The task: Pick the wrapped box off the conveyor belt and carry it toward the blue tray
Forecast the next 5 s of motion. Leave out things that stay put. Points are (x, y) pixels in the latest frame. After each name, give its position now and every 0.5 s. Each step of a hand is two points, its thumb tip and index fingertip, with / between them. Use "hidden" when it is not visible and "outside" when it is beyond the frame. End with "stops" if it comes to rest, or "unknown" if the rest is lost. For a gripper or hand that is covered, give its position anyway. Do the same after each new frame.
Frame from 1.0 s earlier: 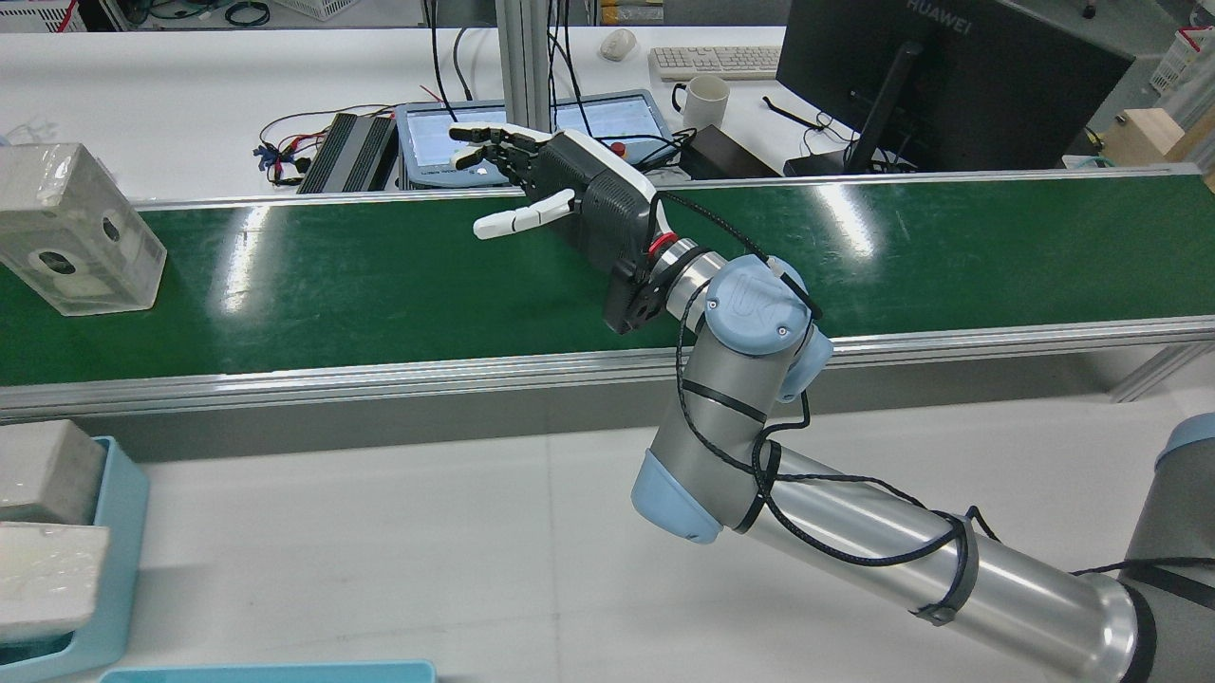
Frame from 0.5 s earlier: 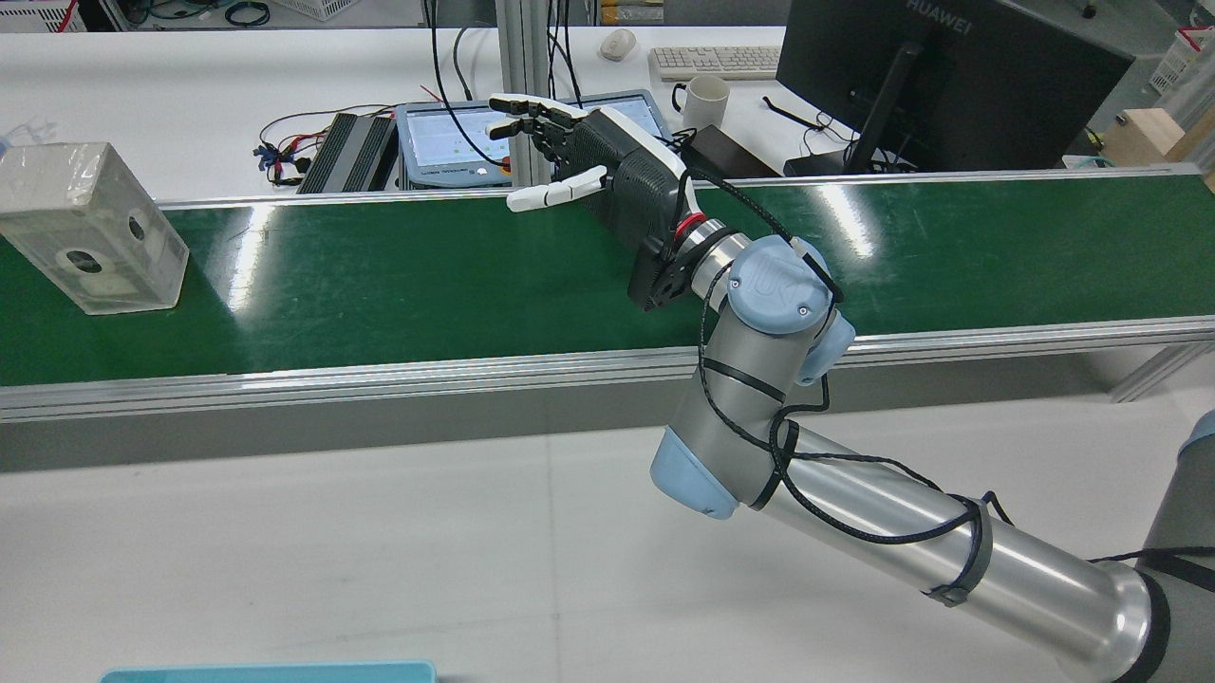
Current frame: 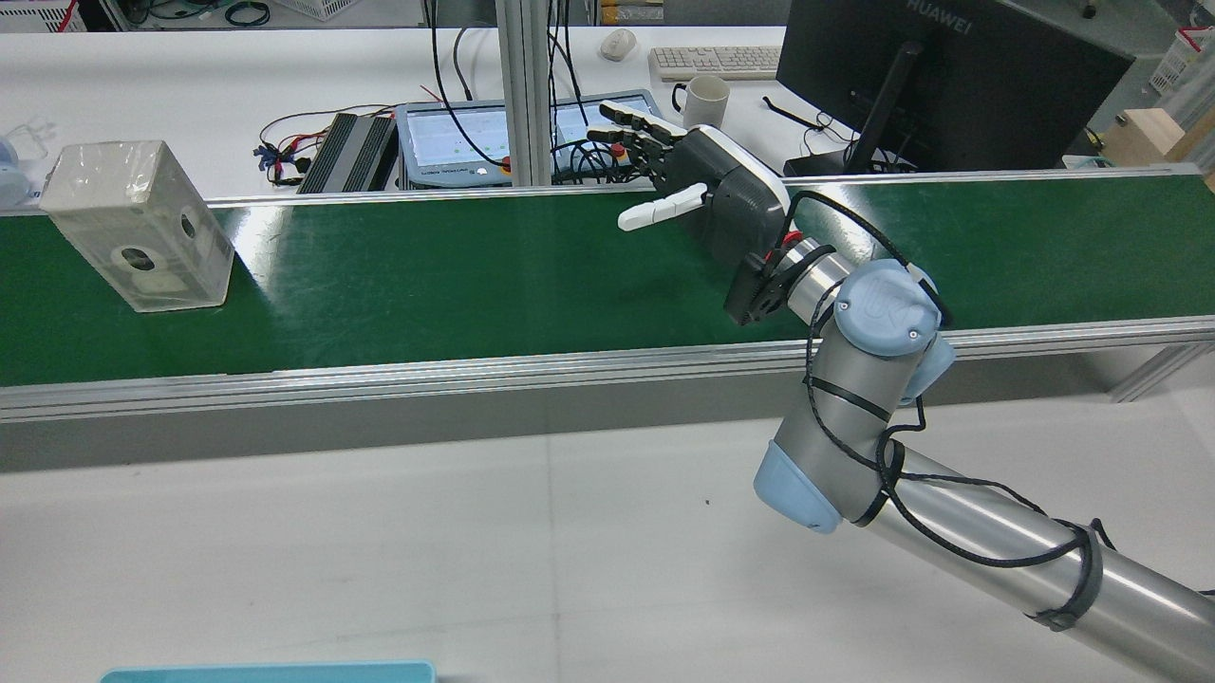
plastic-wrapped white box: (139, 226) (172, 224) (212, 223) (249, 221) (279, 220) (317, 219) (359, 218) (400, 216) (429, 221) (459, 226) (437, 247)
empty blue tray: (268, 675) (268, 675) (291, 636) (314, 588) (321, 555) stops
black and white robot hand: (621, 222)/(602, 108) (673, 225)/(647, 119) (640, 219)/(617, 119) (569, 221)/(555, 119) (518, 232)/(512, 124) (483, 240)/(484, 129) (453, 247)/(462, 135) (423, 254)/(439, 140) (437, 265)/(454, 151) (460, 279)/(475, 160) (441, 306)/(451, 174)

